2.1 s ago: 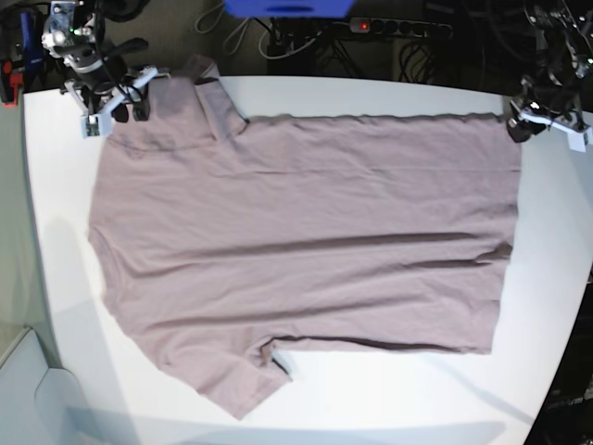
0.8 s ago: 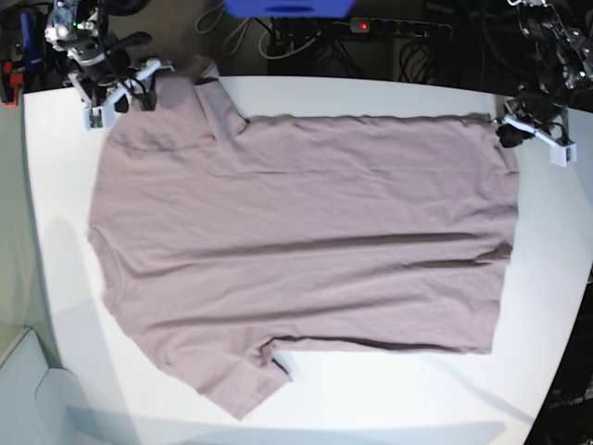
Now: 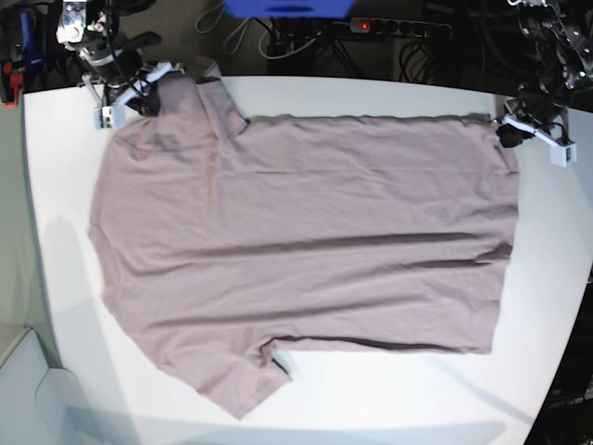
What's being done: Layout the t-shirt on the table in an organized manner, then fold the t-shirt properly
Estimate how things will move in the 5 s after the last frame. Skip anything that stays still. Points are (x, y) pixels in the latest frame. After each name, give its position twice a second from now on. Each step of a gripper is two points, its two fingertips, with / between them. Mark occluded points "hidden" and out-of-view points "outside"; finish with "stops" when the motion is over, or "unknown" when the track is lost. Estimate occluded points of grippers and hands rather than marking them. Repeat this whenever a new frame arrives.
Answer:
mauve t-shirt: (293, 235) (294, 234) (299, 232) (301, 228) (303, 226) (305, 236) (306, 256) (306, 268) (306, 271) stops
robot's left gripper: (505, 143)/(504, 143) (510, 158)/(509, 158) (547, 161)/(546, 161) (542, 141)/(541, 141) (554, 144)/(554, 145) (562, 176)/(561, 177) (556, 201)/(555, 202) (553, 227)/(553, 227) (544, 243)/(544, 244) stops
robot's right gripper: (160, 108)/(158, 108) (151, 121)/(149, 122) (161, 110)/(159, 111) (165, 97)/(163, 98) (145, 111)/(144, 112) (150, 144)/(148, 145) (149, 197)/(147, 197) (154, 234)/(152, 234) (159, 247)/(157, 248) (159, 254)/(157, 255) (164, 251)/(154, 253)

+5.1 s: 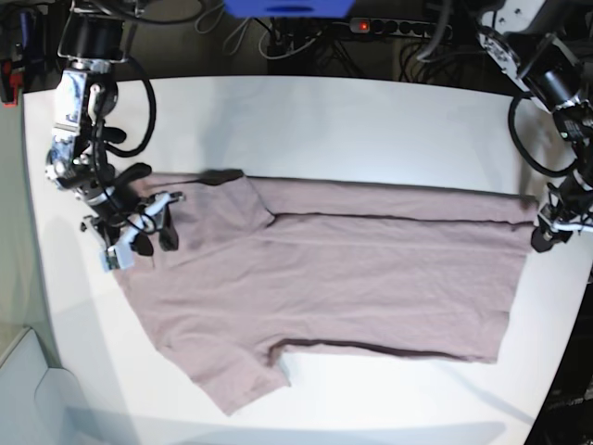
mauve t-shirt: (307, 273) (307, 273) (307, 273) (307, 273) (305, 272) (301, 270) (302, 275) (302, 270) (301, 237) (298, 209) (297, 197)
robot's left gripper: (548, 240)/(538, 251) (555, 207)/(542, 221) (538, 210)/(525, 223) (529, 216)/(528, 217) (529, 216)/(528, 217) (531, 201)/(530, 202) (553, 260)/(552, 261) (547, 235)/(546, 236) (539, 185)/(538, 186) (534, 145)/(533, 145) (532, 130)/(530, 131)
robot's right gripper: (174, 249)/(154, 253) (147, 199)/(122, 203) (148, 186)/(123, 190) (140, 187)/(116, 190) (136, 190)/(118, 191) (100, 189)/(99, 190) (95, 256)/(93, 256) (97, 232)/(96, 232) (109, 149)/(108, 150) (85, 121)/(84, 121) (89, 107)/(88, 108)

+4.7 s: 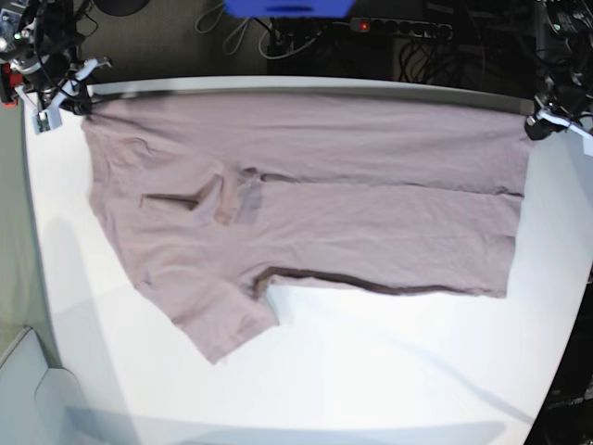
robot's left gripper: (534, 137)/(532, 137) (532, 127)/(530, 127) (542, 125)/(525, 132) (567, 158)/(553, 168) (581, 212)/(567, 225) (577, 224)/(562, 237) (577, 247)/(561, 259) (529, 276)/(511, 286) (513, 272)/(494, 280) (495, 274)/(494, 275) (501, 295)/(500, 296)
robot's right gripper: (89, 112)/(87, 113) (89, 106)/(87, 107) (75, 110)/(52, 115) (40, 165)/(16, 166) (116, 258)/(87, 267) (153, 287)/(127, 292) (148, 279)/(146, 279) (148, 276)/(146, 277) (148, 276)/(146, 276) (148, 276)/(146, 277) (127, 295)/(125, 295)

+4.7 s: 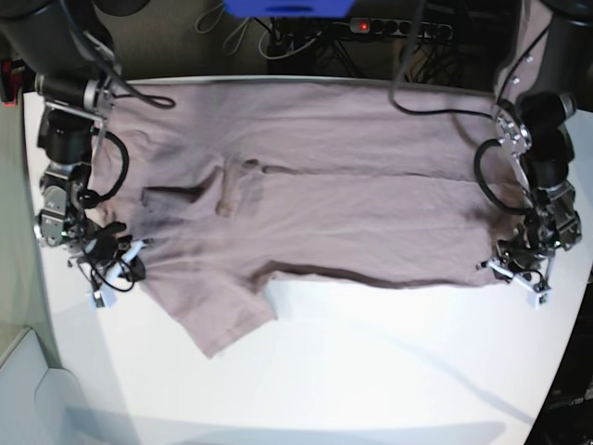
mauve t-shirt: (295, 192) (288, 193) (283, 191) (287, 174) (284, 160) (282, 156) (281, 151) stops
robot's left gripper: (496, 274)/(495, 274) (504, 292)/(503, 293) (504, 271)/(503, 271) (504, 245)/(503, 245) (522, 217)/(521, 217) (513, 183)/(512, 183) (506, 170)/(505, 170) (497, 164)/(496, 164) stops
robot's right gripper: (142, 277)/(140, 277) (112, 293)/(110, 293) (91, 281)/(88, 281) (94, 231)/(92, 232) (77, 205)/(75, 205) (88, 170)/(87, 170) (101, 152)/(100, 152) (108, 149)/(93, 149) (47, 168)/(25, 161) (153, 256)/(128, 258) (159, 241)/(138, 240)

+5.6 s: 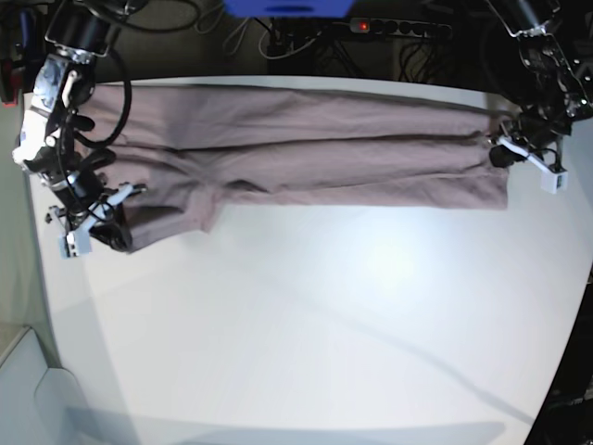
mauve t-shirt: (280, 152) (284, 149) (284, 148) (285, 149) (287, 149) (287, 156) (286, 162) (282, 164) (277, 166) (262, 168) (233, 173)
robot's left gripper: (496, 164)/(495, 164) (496, 165)/(495, 165) (496, 164)/(495, 164) (497, 164)/(495, 164) (505, 165)/(489, 168) (507, 175)/(491, 178) (512, 177)/(487, 182) (509, 167)/(485, 173) (494, 170)/(492, 171) (416, 221)/(413, 221) (280, 210)/(278, 208)
robot's right gripper: (128, 246)/(126, 246) (111, 165)/(109, 165) (98, 142)/(96, 142) (107, 129)/(105, 129) (99, 150)/(74, 151) (151, 158)/(130, 157) (146, 160)/(127, 159) stops

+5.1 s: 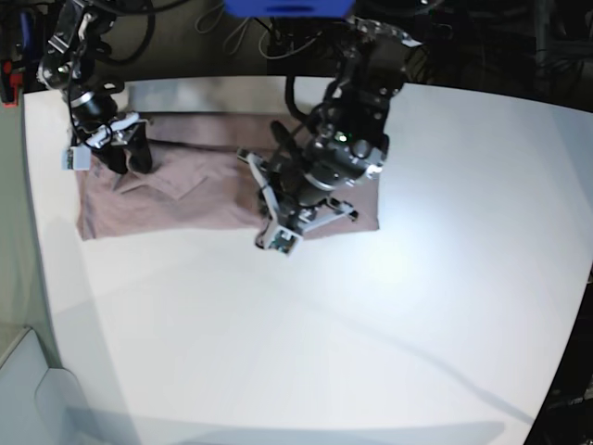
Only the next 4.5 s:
mauve t-shirt: (227, 173) (225, 173) (224, 172) (223, 172) (221, 171) (219, 171) (213, 172) stops
robot's left gripper: (266, 212)/(264, 211) (255, 193)/(252, 192) (255, 201)/(252, 199) (255, 207)/(253, 206) (241, 215)/(215, 202) (318, 194)/(317, 194) (326, 189)/(326, 189) (330, 189)/(330, 189) (330, 190)/(330, 190) (332, 197)/(332, 197)
robot's right gripper: (146, 164)/(126, 163) (144, 164)/(124, 163) (144, 163)/(124, 162) (143, 163)/(123, 163) (142, 159)/(121, 159) (141, 160)/(119, 160) (120, 176)/(95, 178) (86, 186)/(61, 181) (92, 185)/(73, 179) (84, 176)/(81, 176)

